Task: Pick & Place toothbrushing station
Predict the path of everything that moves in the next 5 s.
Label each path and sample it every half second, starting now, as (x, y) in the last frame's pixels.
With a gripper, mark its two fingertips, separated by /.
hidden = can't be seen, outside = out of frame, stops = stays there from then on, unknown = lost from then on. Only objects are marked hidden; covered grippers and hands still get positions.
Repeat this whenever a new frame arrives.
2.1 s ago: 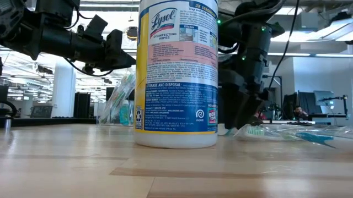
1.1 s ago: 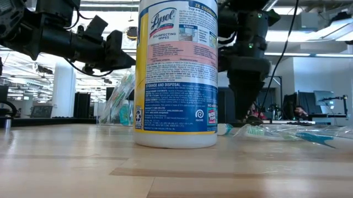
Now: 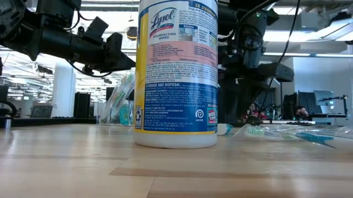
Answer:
small teal mouthwash bottle: (224, 129) (224, 129) (224, 129) (227, 130) (230, 130) (233, 129) stops
robot's right gripper: (237, 115)/(227, 113) (227, 113)/(215, 110) (225, 116)/(212, 112) (229, 132)/(216, 128) (226, 118)/(216, 115) (229, 105)/(229, 107) (229, 107)/(236, 111) (232, 108)/(244, 112) (234, 108)/(247, 111) (234, 114)/(248, 117) (235, 126)/(249, 128)

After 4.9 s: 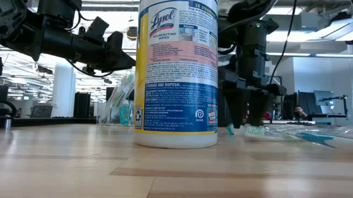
small teal mouthwash bottle: (235, 130) (234, 130) (235, 129) (234, 129) (231, 128) (228, 111) (226, 82) hidden hidden hidden hidden
robot's left gripper: (132, 66)/(136, 64) (132, 66)/(136, 64) (133, 66)/(138, 64) (134, 66)/(138, 64) (133, 67)/(138, 65) (134, 67)/(138, 64) (138, 64)/(141, 61) (141, 56)/(144, 50) (152, 38)/(151, 28) (155, 29)/(152, 17) (161, 19)/(159, 7)
robot's right gripper: (236, 127)/(250, 128) (226, 125)/(241, 127) (231, 133)/(246, 134) (231, 134)/(243, 134) (236, 134)/(242, 134) (241, 123)/(246, 122) (232, 87)/(234, 86) (219, 59)/(219, 59) (210, 35)/(209, 34) (207, 26)/(204, 24) (199, 27)/(196, 25)

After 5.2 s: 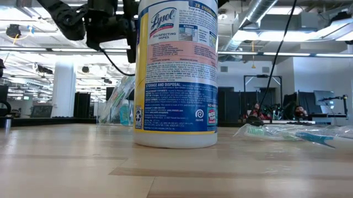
small teal mouthwash bottle: hidden hidden hidden hidden hidden hidden hidden hidden hidden (132, 46) (126, 61)
robot's left gripper: (161, 26)/(160, 14) (165, 22)/(164, 10) (173, 17)/(172, 4) (171, 16)/(172, 3) (168, 16)/(170, 2) (170, 16)/(170, 6) (174, 18)/(173, 9) (180, 23)/(179, 14) (162, 26)/(161, 17) (137, 46)/(137, 39) (126, 66)/(127, 61)
robot's right gripper: (197, 24)/(194, 22) (195, 23)/(192, 20) (196, 23)/(192, 20) (196, 23)/(193, 20) (196, 23)/(192, 20) (195, 26)/(191, 23) (196, 26)/(191, 21) (204, 31)/(200, 27) (212, 26)/(209, 23) (208, 25)/(206, 22) (207, 25)/(206, 22)

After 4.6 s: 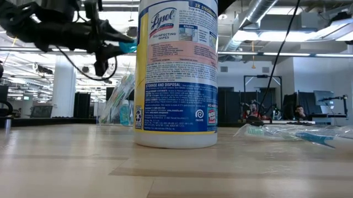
small teal mouthwash bottle: (132, 46) (125, 64) (117, 70) (114, 72) (120, 79) (125, 86) (131, 94) (133, 101) (131, 105) (130, 109) (129, 110)
robot's left gripper: (134, 50)/(134, 43) (124, 69)/(125, 65) (116, 75)/(119, 72) (112, 77)/(116, 75) (117, 84)/(121, 82) (125, 91)/(129, 90) (128, 96)/(132, 96) (129, 98)/(133, 98) (128, 99)/(134, 98) (129, 96)/(135, 95) (132, 76)/(138, 74)

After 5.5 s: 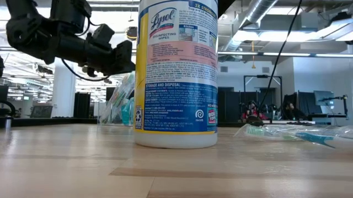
robot's left gripper: (132, 70)/(137, 69) (133, 60)/(138, 57) (139, 58)/(142, 54) (140, 57)/(143, 53) (140, 57)/(144, 52) (141, 57)/(144, 52) (142, 56)/(145, 51) (142, 60)/(144, 55) (142, 60)/(144, 55) (142, 60)/(144, 55) (139, 75)/(140, 71)
robot's right gripper: (211, 24)/(211, 23) (222, 28)/(221, 28) (235, 58)/(233, 58) (237, 84)/(233, 83) (224, 110)/(220, 107) (219, 125)/(216, 122) (215, 123)/(212, 121) (207, 133)/(205, 130) (196, 123)/(195, 121) (193, 122)/(193, 121) (184, 133)/(184, 131)

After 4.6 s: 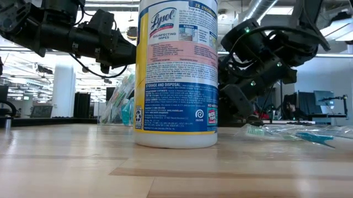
robot's left gripper: (143, 59)/(145, 55) (137, 80)/(138, 76) (131, 87)/(129, 83) (128, 104)/(126, 100) (119, 118)/(116, 114) (129, 132)/(128, 129) (135, 129)/(136, 128) (147, 118)/(150, 117) (145, 121)/(148, 119) (143, 113)/(146, 111) (132, 104)/(135, 102)
robot's right gripper: (192, 125)/(191, 124) (186, 132)/(186, 130) (191, 132)/(191, 130) (197, 132)/(197, 130) (198, 133)/(198, 131) (198, 133)/(198, 131) (197, 132)/(196, 130) (196, 131)/(195, 129) (192, 127)/(190, 125) (187, 125)/(186, 124) (172, 130)/(171, 129)

